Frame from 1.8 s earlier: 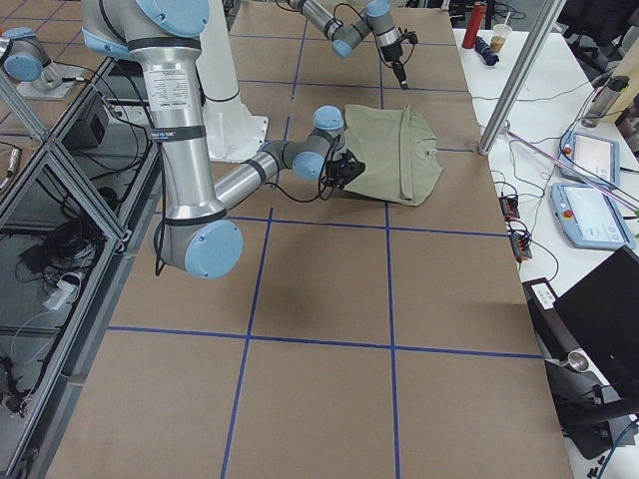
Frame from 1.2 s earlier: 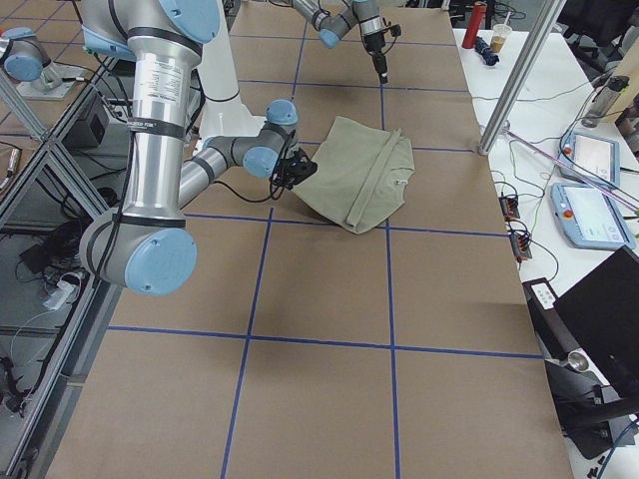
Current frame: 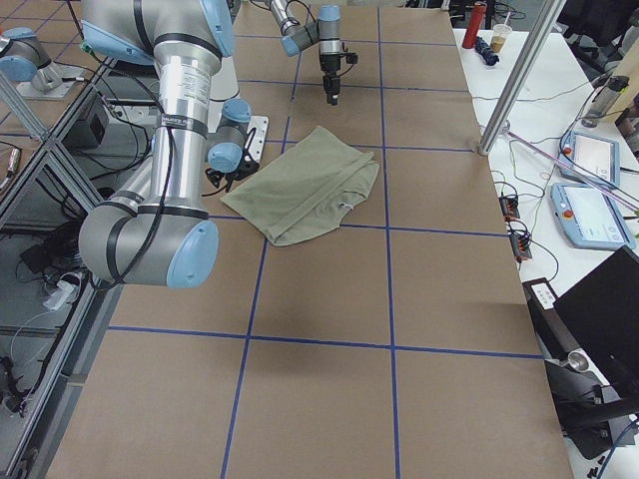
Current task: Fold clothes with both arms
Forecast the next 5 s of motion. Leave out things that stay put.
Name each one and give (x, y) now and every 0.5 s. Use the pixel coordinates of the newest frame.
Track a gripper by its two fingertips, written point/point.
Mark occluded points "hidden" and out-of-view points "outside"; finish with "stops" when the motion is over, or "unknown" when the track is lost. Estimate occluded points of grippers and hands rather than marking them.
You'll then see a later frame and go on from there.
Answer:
olive green shirt: (305, 187) (305, 187) (305, 187) (305, 187) (305, 187) (312, 182) (320, 176) (332, 169) (349, 160) (367, 151) (369, 150)
robot's left gripper: (330, 105)/(335, 107) (319, 118)/(323, 121) (317, 124)/(321, 128) (317, 126)/(321, 129) (318, 128)/(321, 131) (321, 130)/(322, 131) (338, 122)/(338, 122) (367, 111)/(367, 111) (413, 110)/(413, 110) (427, 118)/(427, 118) (430, 117)/(430, 118)
robot's right gripper: (227, 182)/(218, 186) (286, 167)/(266, 180) (318, 163)/(299, 179) (322, 165)/(303, 180) (322, 165)/(303, 181) (322, 165)/(303, 181) (321, 165)/(303, 180) (323, 165)/(304, 180) (328, 160)/(309, 177) (336, 153)/(318, 170) (340, 145)/(324, 162)

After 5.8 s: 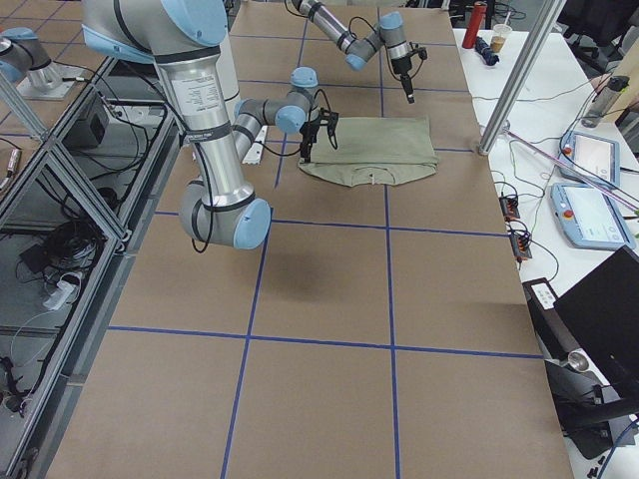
robot's left gripper: (411, 102)/(412, 105) (402, 97)/(403, 99) (397, 96)/(399, 98) stops
robot's right gripper: (315, 143)/(309, 161) (308, 147)/(312, 160) (305, 151)/(311, 157) (302, 151)/(308, 155) (301, 151)/(308, 155) (304, 154)/(304, 154) (310, 158)/(310, 158) (299, 175)/(299, 175) (298, 172)/(298, 172) (304, 161)/(310, 172) (312, 160)/(320, 171)

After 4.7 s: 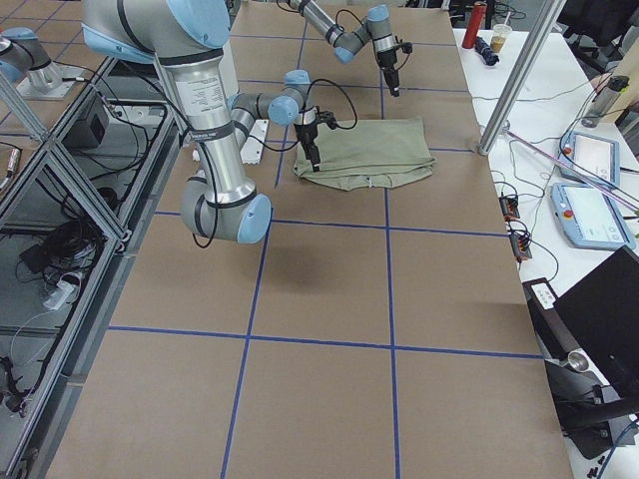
robot's right gripper: (309, 160)/(316, 172) (314, 160)/(322, 171) (315, 161)/(321, 170) (317, 167)/(317, 167) (319, 171)/(319, 171) (310, 176)/(310, 176) (309, 165)/(311, 173) (314, 153)/(305, 168) (319, 156)/(303, 170) (319, 163)/(302, 177) (312, 166)/(295, 179)

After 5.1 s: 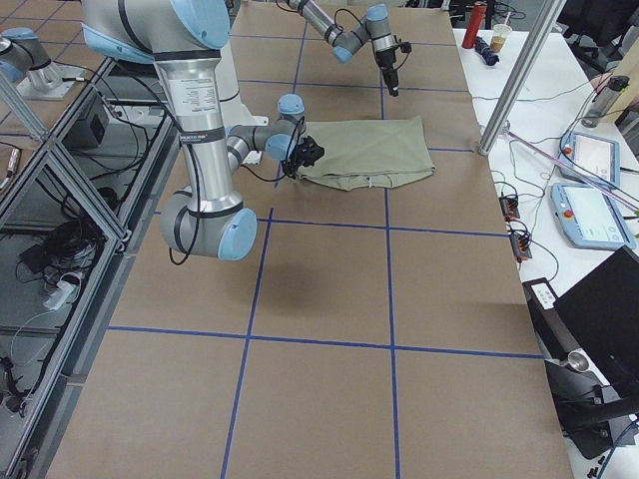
robot's left gripper: (392, 96)/(396, 98) (392, 96)/(395, 98) (392, 97)/(395, 98) (392, 96)/(395, 98) (374, 97)/(378, 97) (339, 103)/(343, 103) (318, 108)/(323, 109) (304, 115)/(308, 117) (294, 119)/(297, 122) stops
robot's right gripper: (311, 166)/(294, 178) (313, 166)/(299, 176) (312, 169)/(304, 175) (308, 169)/(307, 170) (301, 165)/(300, 166) (292, 163)/(291, 163) stops

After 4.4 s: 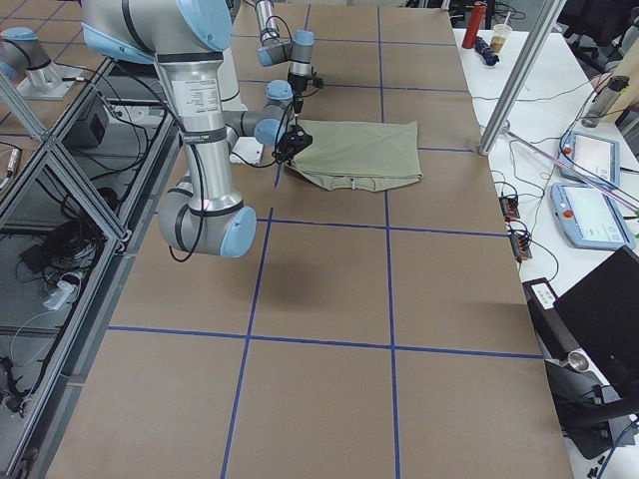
olive green shirt: (356, 154) (356, 152) (359, 151) (368, 151) (376, 152) (383, 153) (386, 153) stops
robot's left gripper: (292, 122)/(294, 124) (292, 122)/(293, 122) (294, 105)/(294, 105) (338, 88)/(338, 88) (372, 93)/(373, 93) (394, 103)/(394, 103) (413, 109)/(414, 109) (418, 100)/(423, 103) (409, 77)/(408, 81) (413, 33)/(408, 39) outside/(403, 7)
robot's right gripper: (291, 164)/(290, 165) (291, 163)/(290, 164) (298, 153)/(297, 154) (335, 142)/(334, 143) (377, 145)/(376, 146) (400, 153)/(399, 154) (415, 169)/(414, 170) (445, 176)/(439, 192) (447, 213)/(443, 236) (429, 258)/(432, 286) (407, 276)/(410, 308)

